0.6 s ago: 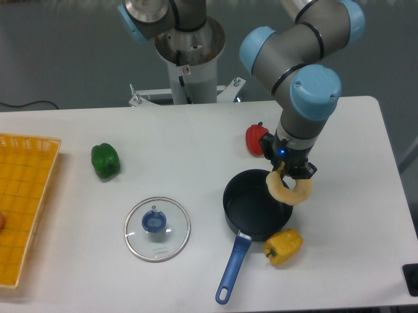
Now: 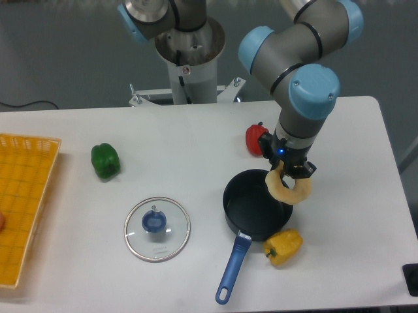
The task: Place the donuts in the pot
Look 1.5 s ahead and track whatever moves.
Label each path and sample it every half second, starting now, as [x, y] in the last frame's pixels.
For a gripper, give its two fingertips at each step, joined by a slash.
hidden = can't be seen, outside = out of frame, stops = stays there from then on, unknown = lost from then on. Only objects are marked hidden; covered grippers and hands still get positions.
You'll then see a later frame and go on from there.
pale tan donut: [288, 186] [272, 187] [261, 195] [249, 197]
gripper: [283, 177]/[273, 169] [267, 177]/[257, 170] [255, 185]/[244, 178] [253, 191]/[239, 181]

